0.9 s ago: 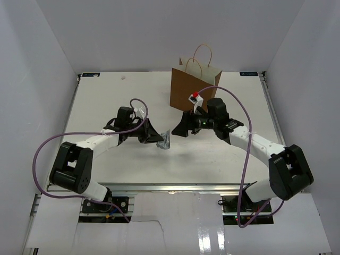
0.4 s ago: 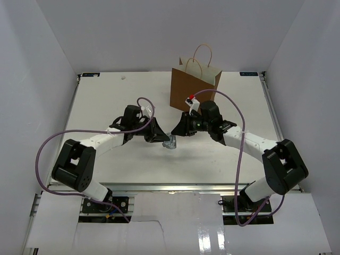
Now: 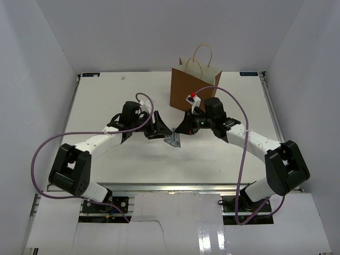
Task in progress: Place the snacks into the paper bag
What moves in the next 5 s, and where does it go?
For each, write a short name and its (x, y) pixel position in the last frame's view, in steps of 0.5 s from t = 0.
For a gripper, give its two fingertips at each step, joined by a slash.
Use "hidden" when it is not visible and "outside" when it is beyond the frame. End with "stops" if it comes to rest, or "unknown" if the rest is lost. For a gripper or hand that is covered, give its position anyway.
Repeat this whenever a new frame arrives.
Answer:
silver and blue snack packet: (173, 139) (201, 98) (209, 131) (206, 137) (205, 137) (205, 140) (208, 135) (218, 73) (210, 61) hidden hidden
robot's left gripper: (166, 136)/(172, 133) (153, 117)/(164, 117) (147, 125)/(158, 125) (145, 131)/(157, 130) (146, 137)/(157, 136) (143, 139)/(154, 138) (144, 139)/(154, 138) (144, 139)/(155, 138) (144, 139)/(155, 138) (142, 134)/(154, 133) (133, 120)/(149, 121)
robot's right gripper: (175, 130)/(175, 130) (196, 86)/(196, 86) (216, 49)/(216, 49) (205, 132)/(215, 122) (203, 135)/(214, 125) (201, 135)/(203, 132) (203, 133)/(203, 133) (217, 65)/(217, 65) (211, 56)/(213, 55) (216, 66)/(232, 59) (236, 117)/(254, 114)

